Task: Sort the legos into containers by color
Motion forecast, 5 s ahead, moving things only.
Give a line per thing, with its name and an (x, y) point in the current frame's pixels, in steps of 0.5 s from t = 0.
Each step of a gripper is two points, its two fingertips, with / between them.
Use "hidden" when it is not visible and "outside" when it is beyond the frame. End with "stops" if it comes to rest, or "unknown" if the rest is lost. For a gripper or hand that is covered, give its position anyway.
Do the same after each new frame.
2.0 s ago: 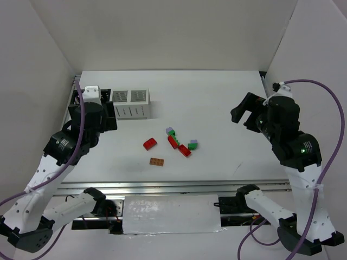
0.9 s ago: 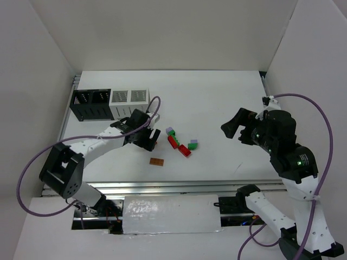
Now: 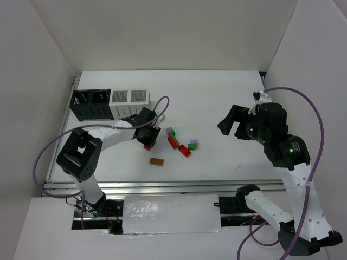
rounded red lego brick: (150, 145) (169, 120) (174, 123) (174, 124) (173, 125) (173, 125) (173, 123) (159, 114) (131, 96) (117, 96) hidden
brown lego plate: hidden (172, 122) (177, 126) (177, 126) (177, 127) (177, 127) (177, 127) (181, 127) (187, 124) (191, 124) (187, 123)
robot's left gripper: (147, 142)/(153, 145) (167, 118)/(171, 122) (175, 124)/(176, 127) (175, 122)/(176, 125) (175, 124)/(175, 127) (175, 125)/(174, 128) (176, 124)/(176, 126) (160, 112)/(161, 113) (117, 77)/(123, 74) (113, 95)/(120, 93) (109, 96)/(123, 90)
robot's right gripper: (219, 124)/(238, 128) (196, 126)/(207, 128) (173, 127)/(175, 123) (175, 124)/(175, 121) (179, 121)/(180, 115) (179, 120)/(179, 114) (178, 120)/(178, 114) (184, 120)/(185, 118) (189, 115)/(192, 114) (193, 117)/(196, 115) (189, 117)/(193, 116)

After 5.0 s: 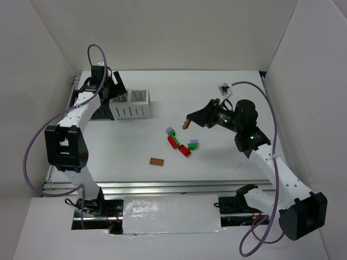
brown lego plate: (187, 123) (149, 89) (143, 90) (144, 93) hidden hidden hidden hidden hidden hidden hidden
robot's left gripper: (108, 96)/(124, 90) (95, 121)/(113, 112) (95, 141)/(114, 134) (98, 141)/(116, 136) (120, 139)/(138, 138) (143, 152)/(160, 155) (148, 159)/(164, 161) (150, 161)/(163, 163) (146, 120)/(160, 121) (134, 93)/(147, 92) (128, 96)/(144, 95)
robot's right gripper: (187, 115)/(190, 114) (146, 82)/(152, 83) (141, 87)/(147, 87) (131, 83)/(147, 83) (158, 93)/(175, 95) (198, 110)/(215, 114) (196, 115)/(213, 119) (193, 117)/(210, 120) (195, 116)/(211, 119) (194, 117)/(211, 120) (190, 120)/(206, 123)

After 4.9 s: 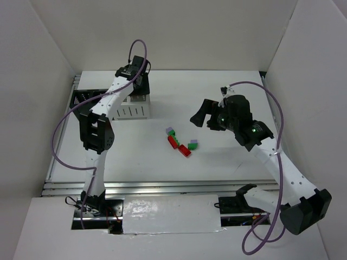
red lego brick: (184, 151) (184, 151) (184, 151) (183, 150) (181, 147) (173, 135) (166, 124) (164, 122) (159, 117) (142, 95) hidden
robot's left gripper: (130, 95)/(144, 94) (125, 90)/(143, 87) (116, 118)/(135, 117) (117, 130)/(136, 130) (119, 133)/(137, 133) (127, 132)/(144, 133) (149, 121)/(161, 135) (160, 114)/(169, 126) (162, 116)/(167, 123) (131, 95)/(139, 95) (117, 92)/(125, 91)
robot's right gripper: (191, 119)/(207, 122) (184, 129)/(200, 130) (178, 154)/(190, 149) (176, 152)/(186, 146) (176, 151)/(186, 146) (170, 137)/(181, 133) (160, 119)/(170, 123) (156, 118)/(164, 123) (155, 117)/(166, 126) (185, 106)/(197, 115) (193, 116)/(207, 122)

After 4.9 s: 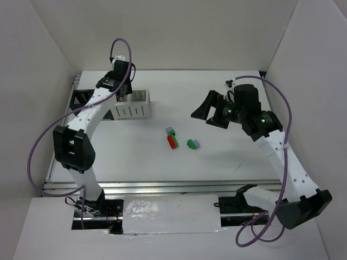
long red lego brick: (172, 142) (172, 142) (172, 142) (172, 142) (168, 142) (165, 135) (162, 129) (161, 128) (162, 126) (164, 127) (164, 131)
green lego plate: (175, 141) (175, 141) (175, 141) (175, 141) (174, 141) hidden hidden hidden (169, 122) (169, 126) (169, 130)
robot's left gripper: (117, 90)/(126, 89) (113, 95)/(126, 92) (109, 95)/(127, 91) (107, 109)/(126, 105) (112, 118)/(131, 115) (140, 122)/(151, 115) (153, 125)/(160, 117) (157, 125)/(162, 120) (158, 121)/(162, 119) (164, 123)/(163, 125) (164, 124)/(162, 127)
robot's right gripper: (192, 115)/(206, 121) (193, 119)/(208, 124) (172, 135)/(190, 134) (167, 147)/(179, 142) (169, 144)/(175, 142) (163, 131)/(170, 129) (161, 130)/(168, 128) (159, 128)/(166, 126) (151, 131)/(167, 126) (171, 131)/(174, 126) (166, 132)/(167, 128)

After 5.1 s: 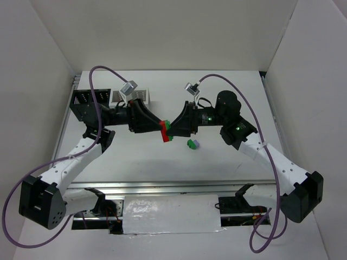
long red lego brick: (164, 131) (160, 123) (150, 113) (113, 85) (111, 90) (116, 94) (120, 100) hidden hidden hidden (121, 100)
green lego plate: (169, 131) (175, 125) (180, 122) (184, 118) (186, 123) (184, 125) (182, 126) (182, 124) (182, 123) (179, 117) (147, 92)
robot's left gripper: (164, 124)/(162, 127) (162, 123)/(162, 126) (152, 115)/(152, 118) (103, 87)/(109, 84) (103, 90)/(109, 87) (107, 93)/(119, 86) (133, 93)/(145, 89) (177, 106)/(175, 109) (179, 114)/(177, 117) (179, 113)/(178, 115) (146, 85)/(150, 84)
robot's right gripper: (165, 132)/(166, 129) (169, 128)/(170, 125) (178, 125)/(179, 123) (184, 120)/(188, 119) (186, 125)/(190, 124) (183, 126)/(188, 125) (180, 127)/(184, 126) (177, 127)/(178, 124) (179, 123)/(180, 120) (179, 121)/(180, 118) (180, 119)/(187, 114)

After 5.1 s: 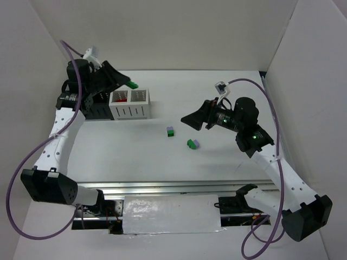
green lego plate: (131, 84) (99, 90) (100, 100) hidden hidden hidden hidden hidden hidden hidden hidden
wide green and lavender lego stack: (193, 144) (193, 144) (193, 144) (193, 144) (193, 144) hidden (173, 135) (174, 134) hidden (180, 126) (181, 129)
robot's left gripper: (125, 81)/(131, 78) (92, 85)/(99, 82) (85, 93)/(100, 85) (90, 92)/(107, 84) (124, 115)/(141, 112) (129, 122)/(145, 119) (159, 126)/(169, 120) (168, 130)/(176, 124) (173, 129)/(176, 127) (175, 128)/(178, 126) (178, 126)/(178, 127)
robot's right gripper: (182, 118)/(191, 115) (184, 124)/(195, 121) (183, 126)/(195, 124) (187, 140)/(203, 140) (187, 144)/(201, 142) (182, 147)/(190, 144) (170, 138)/(177, 134) (170, 136)/(177, 132) (172, 131)/(180, 128) (168, 131)/(183, 126) (182, 136)/(183, 130)

